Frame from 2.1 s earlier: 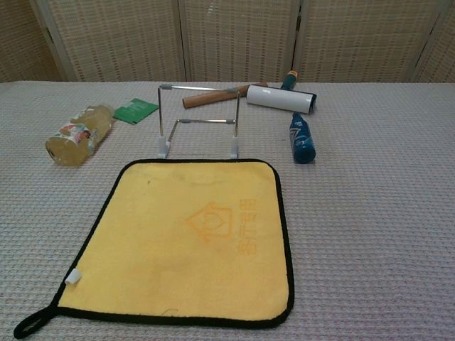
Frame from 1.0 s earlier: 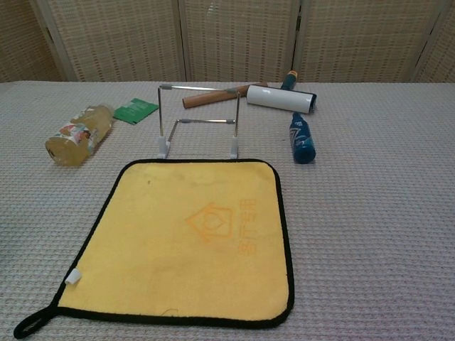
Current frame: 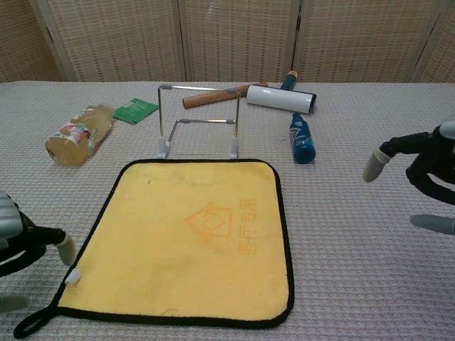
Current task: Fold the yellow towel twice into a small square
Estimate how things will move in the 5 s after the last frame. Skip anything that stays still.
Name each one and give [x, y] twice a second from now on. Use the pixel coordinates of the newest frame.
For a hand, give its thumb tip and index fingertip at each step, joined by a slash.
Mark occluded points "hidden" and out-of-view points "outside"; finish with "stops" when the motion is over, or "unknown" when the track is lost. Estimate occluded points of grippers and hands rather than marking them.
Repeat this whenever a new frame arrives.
yellow towel with dark backing: [186, 242] [186, 242] [187, 241] [188, 240] [188, 240] [188, 240] [187, 240] [185, 238] [182, 219] [180, 200] [180, 193]
left robot hand: [28, 301]/[70, 264] [44, 305]/[82, 272] [60, 306]/[90, 278] [74, 299]/[92, 278] [76, 292]/[90, 277] [74, 291]/[86, 276] [71, 291]/[83, 276] [67, 285]/[79, 270] [72, 241]/[79, 224] [86, 191]/[89, 173] [101, 173]/[105, 155]
right robot hand: [411, 220]/[367, 180] [412, 224]/[368, 185] [410, 231]/[366, 192] [392, 265]/[347, 228] [345, 305]/[301, 271] [307, 317]/[273, 288] [284, 315]/[264, 294] [269, 295]/[255, 286] [262, 245]/[254, 237] [259, 200]/[253, 192] [253, 183]/[247, 176]

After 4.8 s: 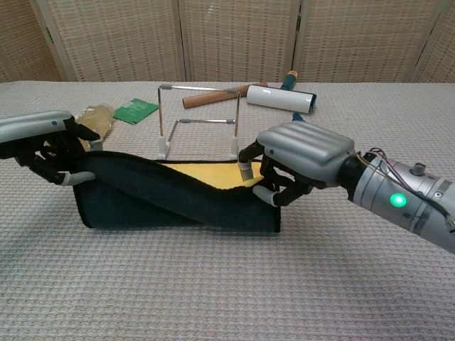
yellow towel with dark backing: [179, 194] [182, 190] [184, 189] [186, 189] [189, 189] [190, 188] [190, 188] [190, 188] [189, 186] [184, 178] [207, 126]
left robot hand: [95, 175]/[97, 157] [111, 169]/[116, 152] [119, 166]/[124, 151] [114, 161]/[129, 130] [102, 151]/[123, 103] [89, 144]/[110, 91] [77, 143]/[100, 87] [70, 147]/[94, 90] [65, 146]/[89, 89] [58, 142]/[81, 85] [52, 142]/[75, 84]
right robot hand: [254, 189]/[248, 181] [252, 174]/[246, 167] [252, 168]/[247, 162] [253, 168]/[249, 161] [255, 166]/[247, 157] [262, 162]/[235, 134] [289, 185]/[265, 161] [280, 196]/[258, 176] [273, 187]/[253, 172] [258, 151]/[244, 136] [251, 63]/[237, 36]

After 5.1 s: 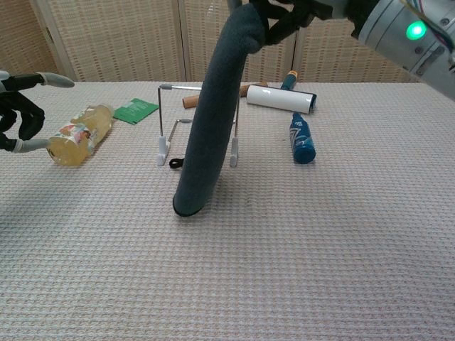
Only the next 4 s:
yellow towel with dark backing: [213, 114] [237, 102] [209, 90] [195, 83] [193, 91] [189, 119] stops
left robot hand: [51, 143]/[74, 85] [51, 147]/[75, 90] [38, 152]/[62, 94] [28, 157]/[52, 100] [23, 162]/[47, 104] [24, 162]/[48, 104] [25, 151]/[48, 93] [17, 138]/[40, 77] outside
right robot hand: [250, 43]/[236, 13] [247, 14]/[235, 0] [230, 10]/[215, 0] [219, 12]/[203, 0] [213, 18]/[199, 0] [213, 14]/[199, 0] [241, 20]/[223, 0] [320, 36]/[297, 7] [419, 70]/[391, 34]

